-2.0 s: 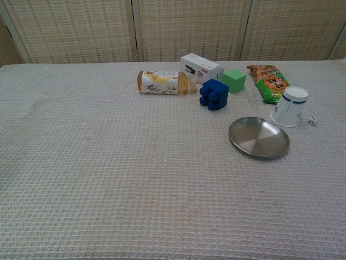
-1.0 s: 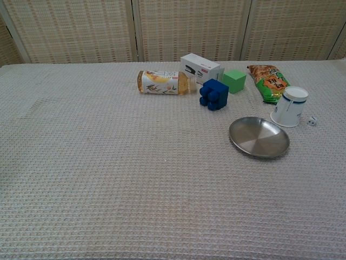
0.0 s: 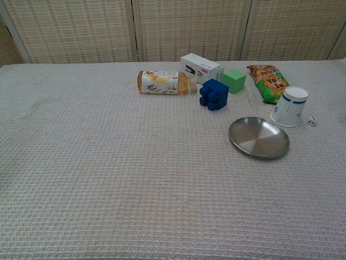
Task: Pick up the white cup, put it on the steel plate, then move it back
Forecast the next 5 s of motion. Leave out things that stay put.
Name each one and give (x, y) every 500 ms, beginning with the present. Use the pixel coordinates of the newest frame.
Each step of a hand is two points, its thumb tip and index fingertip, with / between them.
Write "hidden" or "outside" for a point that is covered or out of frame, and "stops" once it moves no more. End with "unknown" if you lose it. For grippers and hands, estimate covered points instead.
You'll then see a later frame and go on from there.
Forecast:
white paper cup: (289, 107) (289, 107) (289, 107) (289, 107) (289, 107) (289, 107) (289, 107) (289, 107) (289, 107) (284, 106) (277, 105)
small white die: (312, 121) (312, 121) (312, 121) (312, 121) (312, 121) (312, 121) (312, 121) (313, 121) (314, 121) (306, 121) (290, 122)
black and silver robot hand: outside (338, 115)/(335, 106) (333, 120)/(329, 111) (326, 122)/(322, 114) (319, 123)/(316, 115) (312, 123)/(309, 115) (309, 123)/(307, 118) (310, 123)/(308, 117) (312, 123)/(310, 117) (304, 124)/(303, 117) (291, 125)/(288, 117)

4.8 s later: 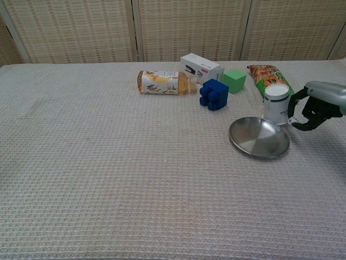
white paper cup: (276, 105) (279, 107) (282, 108) (282, 108) (282, 108) (282, 108) (282, 107) (273, 110) (271, 135) (275, 124) (267, 134)
small white die: (293, 122) (287, 123) (277, 134) (271, 145) (271, 145) (271, 145) (271, 145) (271, 145) hidden hidden hidden
round steel plate: (259, 138) (259, 138) (259, 138) (259, 138) (259, 138) (259, 138) (259, 138) (259, 137) (261, 139) (266, 135) (264, 141)
black and silver robot hand: (293, 125)/(290, 116) (287, 126)/(284, 117) (284, 129)/(275, 111) (287, 118)/(275, 91) (286, 104)/(278, 79) (281, 105)/(276, 83) (280, 107)/(278, 89) (273, 109)/(269, 89) (272, 134)/(265, 114) (274, 124)/(269, 105) (265, 135)/(259, 117)

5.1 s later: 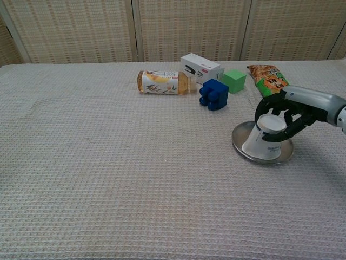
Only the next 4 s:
white paper cup: (264, 138) (277, 117) (268, 129) (275, 115) (283, 106) (309, 110) (318, 115) (310, 115) (310, 115)
round steel plate: (263, 142) (267, 133) (263, 138) stops
black and silver robot hand: (263, 138)/(257, 121) (273, 122)/(269, 103) (264, 134)/(258, 118) (271, 121)/(266, 103) (280, 110)/(275, 91) (303, 113)/(299, 94) (315, 115)/(308, 89) (317, 114)/(308, 71) outside

